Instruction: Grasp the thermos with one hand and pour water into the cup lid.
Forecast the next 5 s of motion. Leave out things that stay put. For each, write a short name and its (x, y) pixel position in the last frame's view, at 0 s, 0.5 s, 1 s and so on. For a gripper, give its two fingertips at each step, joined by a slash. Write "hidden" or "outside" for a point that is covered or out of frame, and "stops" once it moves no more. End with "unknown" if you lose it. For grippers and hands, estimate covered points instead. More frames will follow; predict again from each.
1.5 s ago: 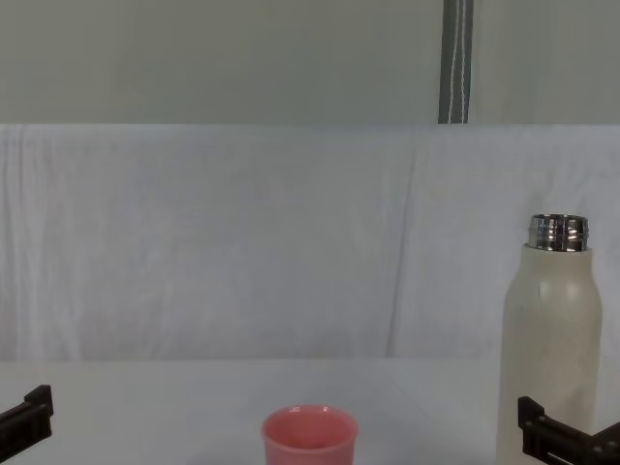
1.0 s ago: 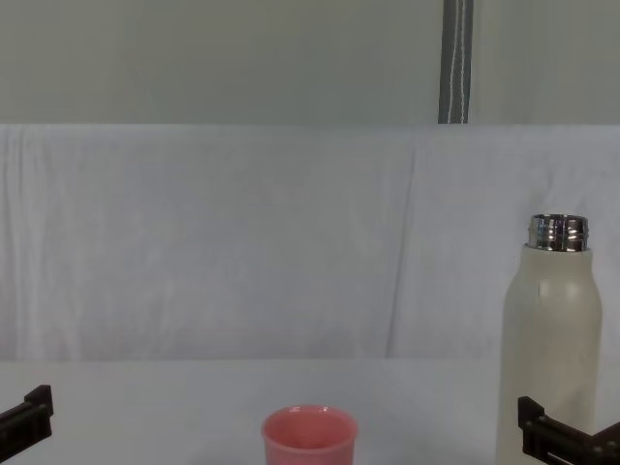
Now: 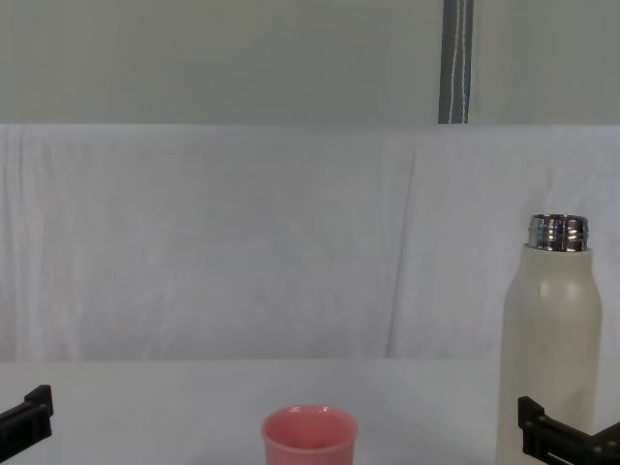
robot's right gripper: (521, 397)/outside (521, 397)/outside (521, 397)/outside (521, 397)/outside (521, 397)/outside (522, 389)/(618, 373) (532, 380)/outside (522, 375)/(612, 370) (512, 373)/(599, 370) (506, 368)/(591, 364) (499, 366)/(581, 361)

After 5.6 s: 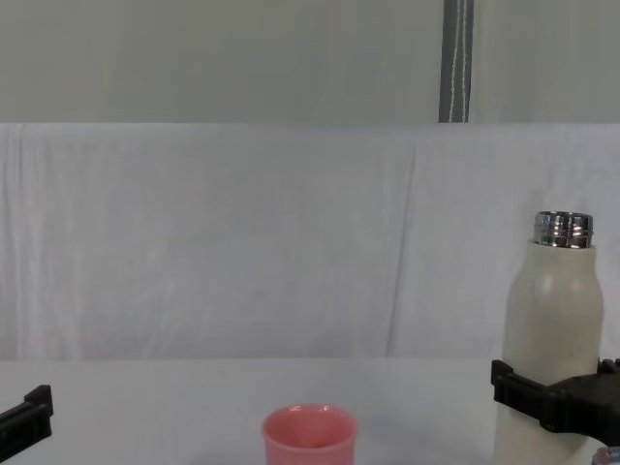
cream thermos bottle: (551, 356) (552, 356) (552, 356) (552, 342) (544, 320) (531, 302) (501, 304) (475, 324) (471, 347) (474, 362) (475, 373)
robot's right gripper: (495, 361)/(575, 355) (494, 360)/(574, 355) (496, 360)/(573, 355) (497, 351)/(574, 341) (489, 334)/(566, 305) (480, 315)/(552, 264) (452, 327)/(508, 253) (436, 348)/(482, 267) (432, 377)/(468, 291) (440, 394)/(465, 305) (445, 410)/(461, 319)

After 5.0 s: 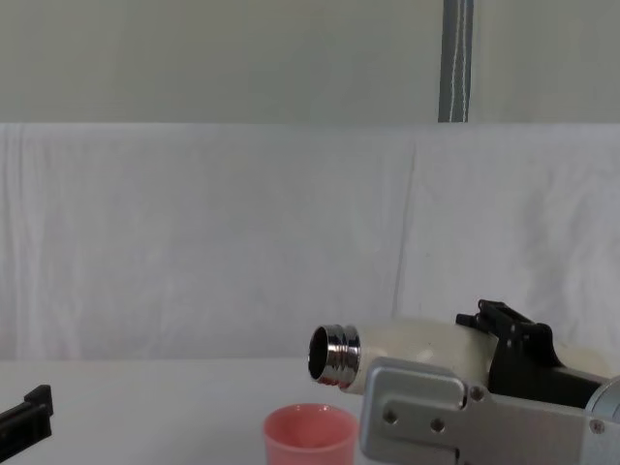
cream thermos bottle: (475, 373) (481, 376) (488, 369) (491, 362) (491, 357) (486, 356) (484, 356) (484, 357) (486, 353) (489, 345) (489, 342)
robot's right gripper: (445, 409)/(461, 318) (452, 414)/(463, 323) (463, 407)/(471, 316) (468, 400)/(473, 309) (468, 394)/(472, 304) (464, 392)/(465, 302) (461, 393)/(463, 302) (463, 395)/(463, 304) (465, 390)/(466, 300) (468, 382)/(469, 292) (468, 378)/(468, 289)

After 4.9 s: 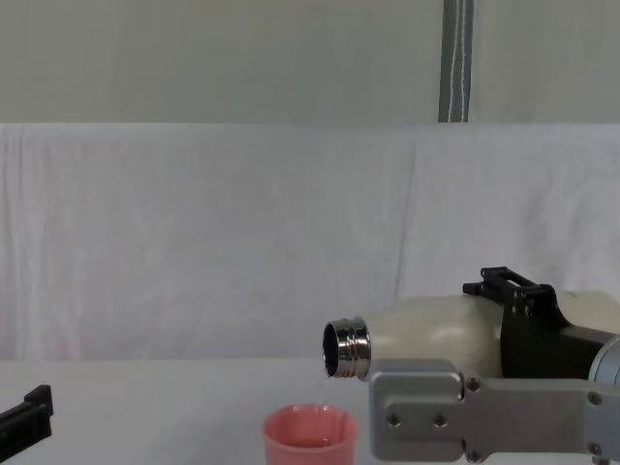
cream thermos bottle: (489, 342) (485, 342) (484, 343) (486, 343) (488, 344) (503, 345) (540, 330) (577, 314) (597, 311) (591, 325) (585, 338)
robot's right gripper: (468, 379)/(469, 289) (465, 378)/(465, 288) (464, 379)/(463, 289) (466, 380)/(465, 289) (467, 380)/(467, 290) (460, 378)/(501, 297) (482, 340)/(550, 285) (525, 300)/(605, 273) (543, 303)/outside (533, 324)/(612, 315) (526, 347)/(604, 339)

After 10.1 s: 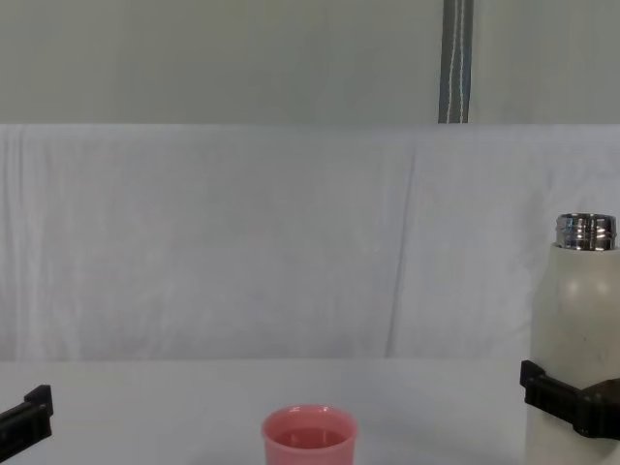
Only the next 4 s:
robot's right gripper: (522, 360)/(602, 355) (531, 361)/(612, 353) (538, 361)/outside (546, 365)/outside (554, 379)/outside (513, 408)/(601, 387) (466, 455)/(553, 430) outside/(525, 445) outside/(527, 444)

